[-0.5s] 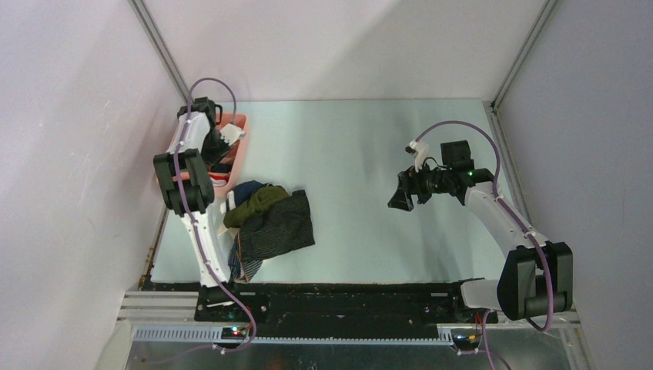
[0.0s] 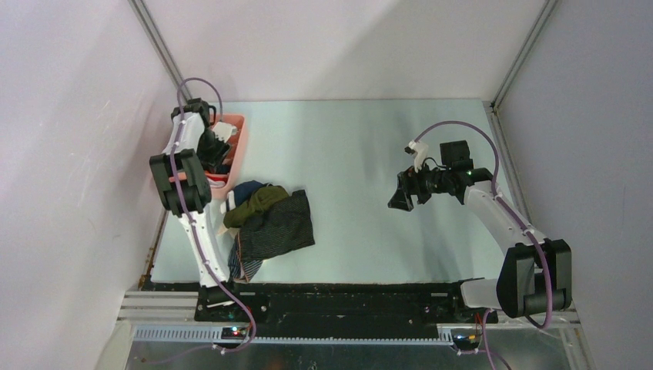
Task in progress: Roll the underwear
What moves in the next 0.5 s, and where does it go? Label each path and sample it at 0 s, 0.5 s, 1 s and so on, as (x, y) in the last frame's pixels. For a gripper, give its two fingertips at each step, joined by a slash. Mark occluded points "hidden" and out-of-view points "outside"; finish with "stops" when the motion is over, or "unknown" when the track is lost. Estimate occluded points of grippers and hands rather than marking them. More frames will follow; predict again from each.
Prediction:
robot's left gripper: (204, 171)/(215, 176) (183, 131)/(211, 142)
robot's right gripper: (389, 204)/(402, 193) (398, 172)/(420, 161)

